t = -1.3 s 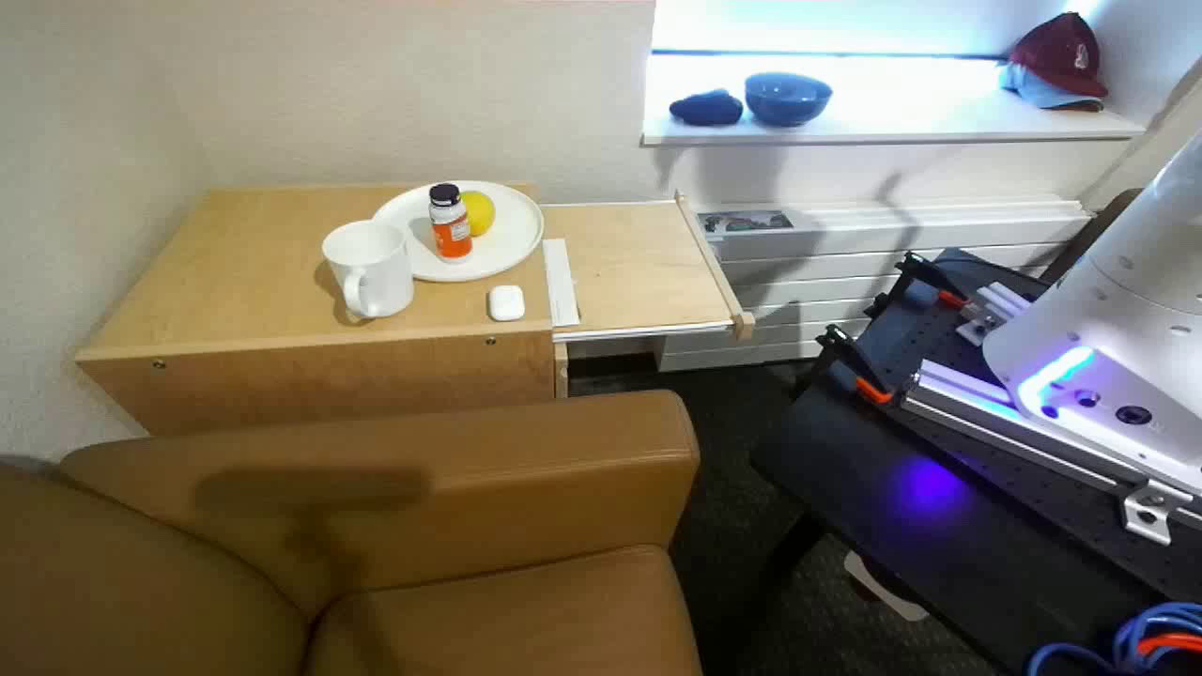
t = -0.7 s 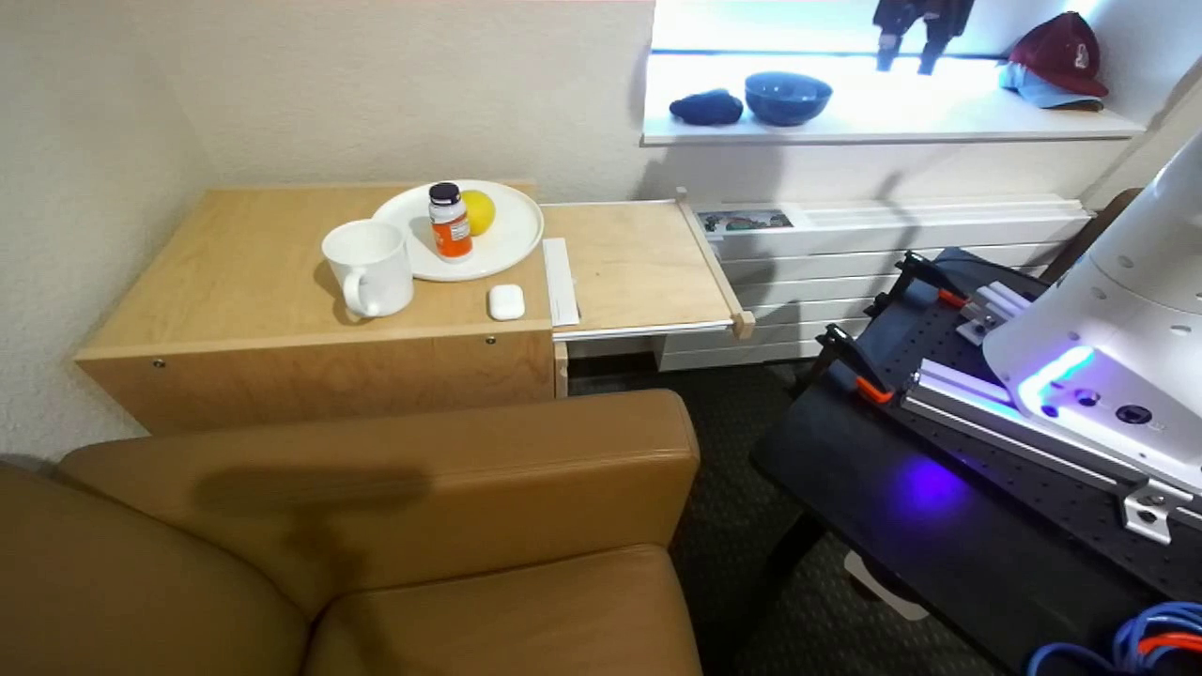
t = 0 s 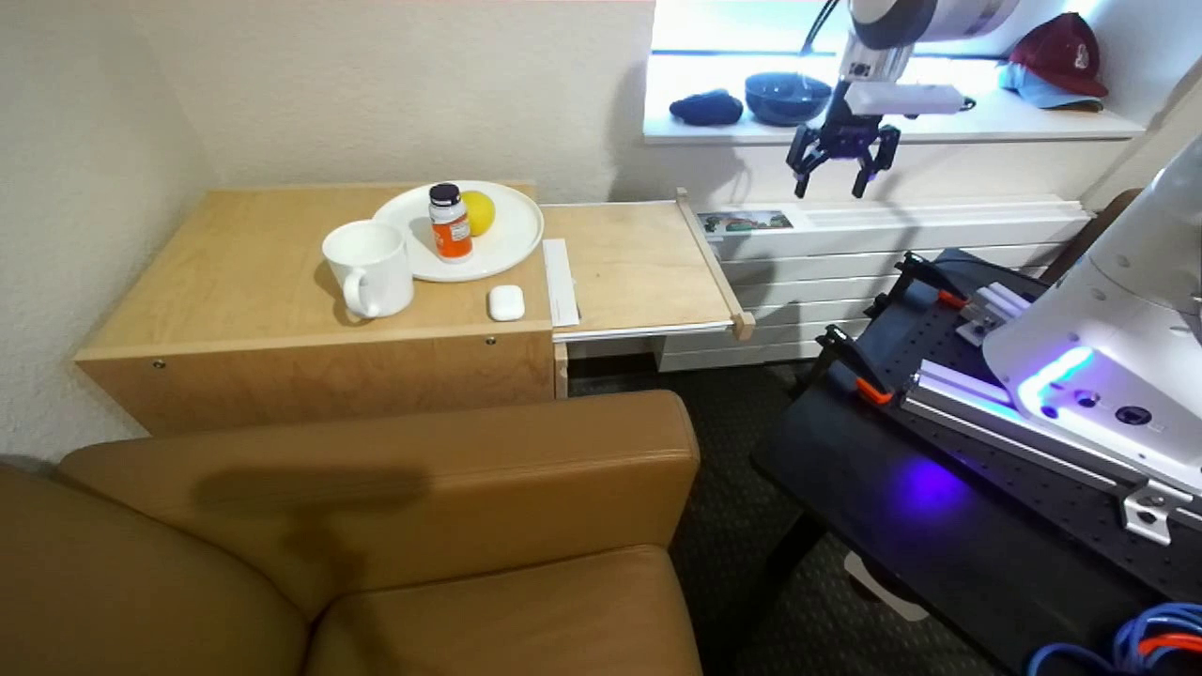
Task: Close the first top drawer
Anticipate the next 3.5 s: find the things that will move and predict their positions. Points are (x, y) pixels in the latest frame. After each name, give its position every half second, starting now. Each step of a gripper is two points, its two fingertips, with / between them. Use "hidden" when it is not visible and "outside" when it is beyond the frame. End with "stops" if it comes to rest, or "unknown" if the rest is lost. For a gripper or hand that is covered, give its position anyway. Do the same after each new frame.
light wooden drawer: (633, 270) (633, 270) (633, 270) (633, 270) (623, 271) (573, 274) (498, 278) (471, 280)
black two-finger gripper: (798, 195)/(856, 195) (770, 220)/(828, 220) (742, 245)/(800, 245) (729, 255)/(783, 258) (714, 264)/(766, 269) (663, 271)/(716, 277) (598, 271)/(656, 273) (625, 259)/(684, 252)

